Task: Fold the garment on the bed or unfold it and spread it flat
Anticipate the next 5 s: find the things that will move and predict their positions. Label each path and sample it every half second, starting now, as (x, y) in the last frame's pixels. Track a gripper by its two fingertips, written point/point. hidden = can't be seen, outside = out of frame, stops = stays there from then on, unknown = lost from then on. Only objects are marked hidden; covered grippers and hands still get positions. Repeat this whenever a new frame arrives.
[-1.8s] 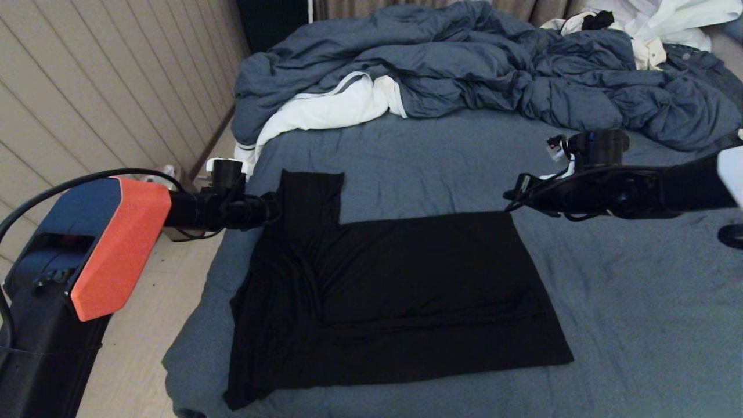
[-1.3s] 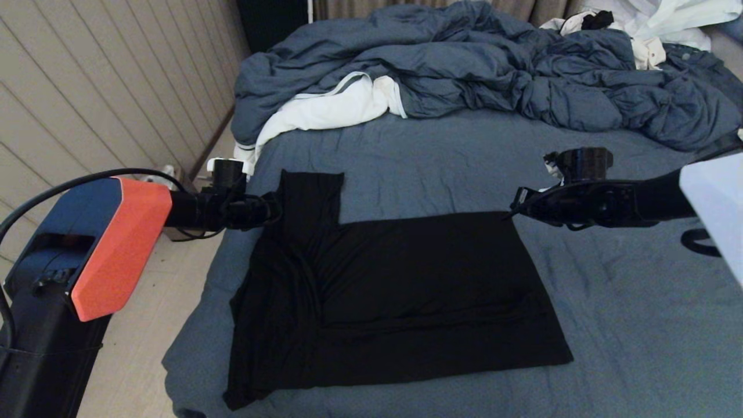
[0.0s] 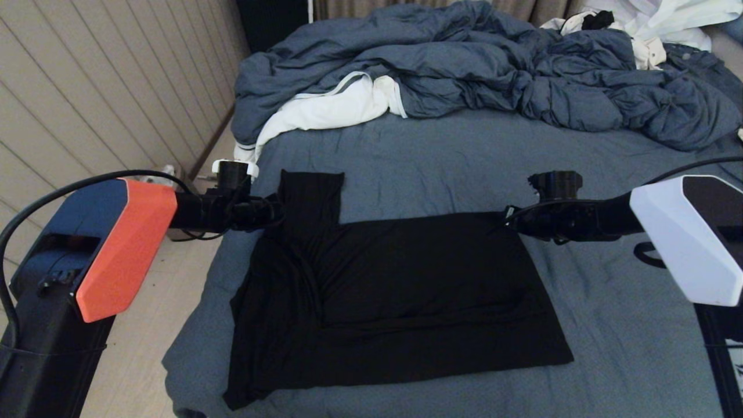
black T-shirt: (389, 297) (389, 297) (389, 297) (389, 296) (389, 298) (390, 303) (390, 309) (390, 314) stops
robot's left gripper: (284, 213)/(285, 212) (286, 214)/(286, 214) (286, 211)/(286, 211) (279, 205)/(280, 205) (267, 216)/(268, 215) (256, 219)/(257, 219) (247, 244)/(247, 244) (246, 283)/(247, 283) (246, 296)/(248, 295) (230, 306)/(257, 295) (212, 317)/(250, 301)
robot's right gripper: (496, 221)/(524, 230) (507, 227)/(508, 228) (510, 220)/(511, 220) (520, 215)/(522, 216) (526, 225)/(528, 225) (540, 235)/(541, 235) (544, 252)/(545, 253) (544, 269)/(546, 270) (544, 277)/(547, 278) (533, 273)/(562, 282) (531, 264)/(570, 275)

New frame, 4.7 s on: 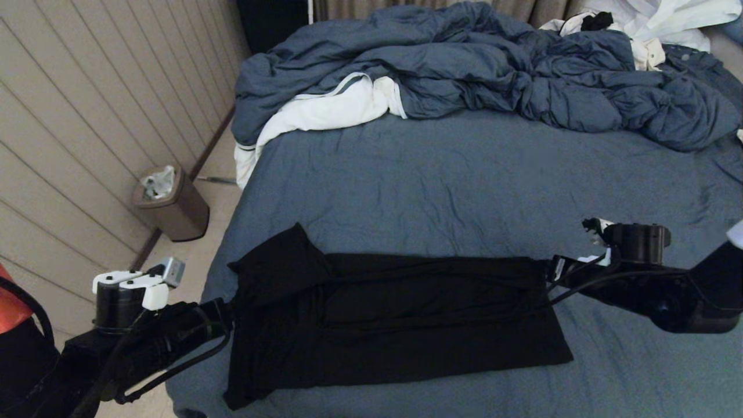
robot's left gripper: (220, 313)/(254, 299) (215, 320)/(246, 307) (203, 293)/(204, 293) (208, 243)/(209, 243) (284, 226)/(285, 226) (294, 238)/(313, 232) (292, 237)/(321, 229) (299, 229)/(300, 228) (296, 233)/(296, 233) (288, 253)/(289, 253) (296, 280)/(297, 279)

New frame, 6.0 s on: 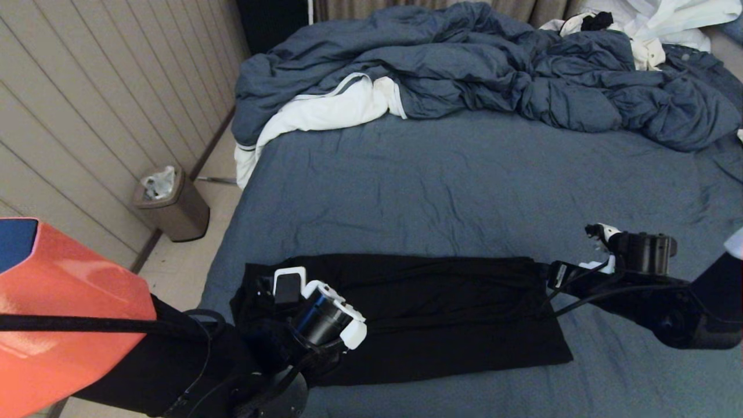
robot's left gripper: (288, 328)/(327, 324) (268, 260)/(304, 251) (270, 235)/(271, 235) (268, 254)/(269, 254) (270, 273)/(271, 272) (276, 263)/(289, 261) (273, 268)/(310, 264) (277, 271)/(311, 267) (293, 268)/(294, 267) (286, 269)/(287, 269) (267, 320)/(269, 320)

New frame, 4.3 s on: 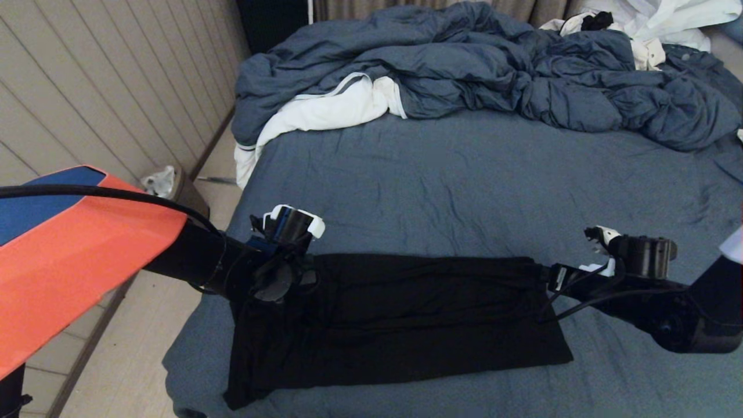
robot's left gripper: (292, 269)/(293, 269) (277, 288)/(278, 288) (268, 335)/(269, 335) (251, 343)/(286, 338) (231, 312)/(286, 299) (218, 295)/(275, 271) (231, 282)/(261, 268) (243, 295)/(244, 294) (245, 306)/(246, 305) (243, 312)/(244, 312) (235, 327)/(236, 326)
robot's right gripper: (527, 272)/(572, 283) (527, 272)/(572, 284) (526, 273)/(571, 284) (525, 273)/(570, 285) (526, 273)/(571, 285) (525, 271)/(571, 290) (557, 267)/(588, 281) (594, 283)/(596, 284) (589, 292)/(592, 292) (565, 291)/(567, 292) (587, 285)/(589, 285)

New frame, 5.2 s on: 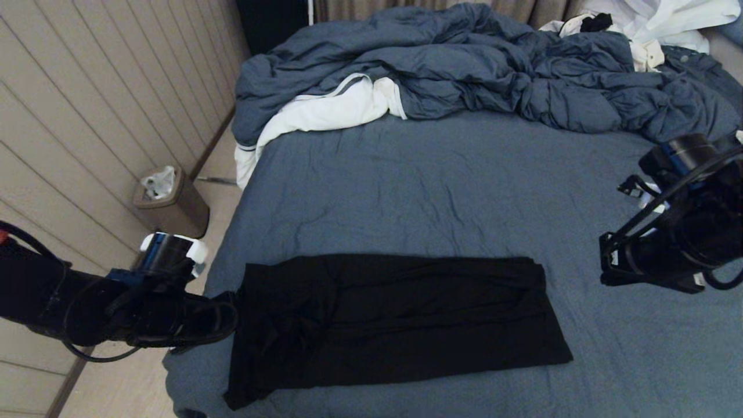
black T-shirt: (394, 322) (394, 322) (394, 322) (394, 322) (394, 322) (395, 322) (395, 321) (400, 319) (414, 316) (430, 315) (443, 315)
robot's left gripper: (239, 326)/(240, 326) (225, 333)/(247, 321) (222, 333)/(258, 311) (236, 331)/(277, 305) (251, 330)/(275, 315) (273, 329)/(274, 328) (269, 328)/(271, 327) (272, 305)/(274, 305) (306, 282)/(309, 281) (355, 269)/(357, 268) (412, 277)/(414, 277)
robot's right gripper: (607, 286)/(610, 286) (599, 275)/(602, 275) (578, 254)/(580, 255) (566, 244)/(568, 245) (564, 249)/(566, 249) (560, 254)/(562, 254) (545, 257)/(547, 258) (538, 254)/(540, 254) (544, 252)/(545, 252) (565, 259)/(567, 260) (580, 268)/(581, 269)

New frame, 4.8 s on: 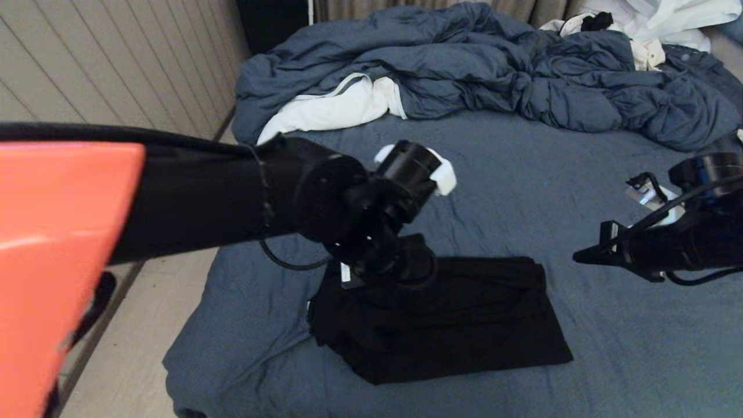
black T-shirt: (440, 315) (449, 315) (458, 313) (468, 312) (476, 312) (480, 314) stops
robot's left gripper: (397, 274)/(399, 274) (428, 269)/(430, 269) (459, 251)/(462, 251) (479, 239)/(482, 239) (515, 261)/(518, 261) (538, 302)/(541, 303) (532, 321)/(537, 324) (509, 312)/(554, 332) (488, 307)/(549, 329) (483, 292)/(555, 308) (461, 244)/(544, 250)
robot's right gripper: (577, 263)/(578, 264) (581, 274)/(582, 275) (575, 287)/(577, 287) (562, 293)/(564, 294) stops

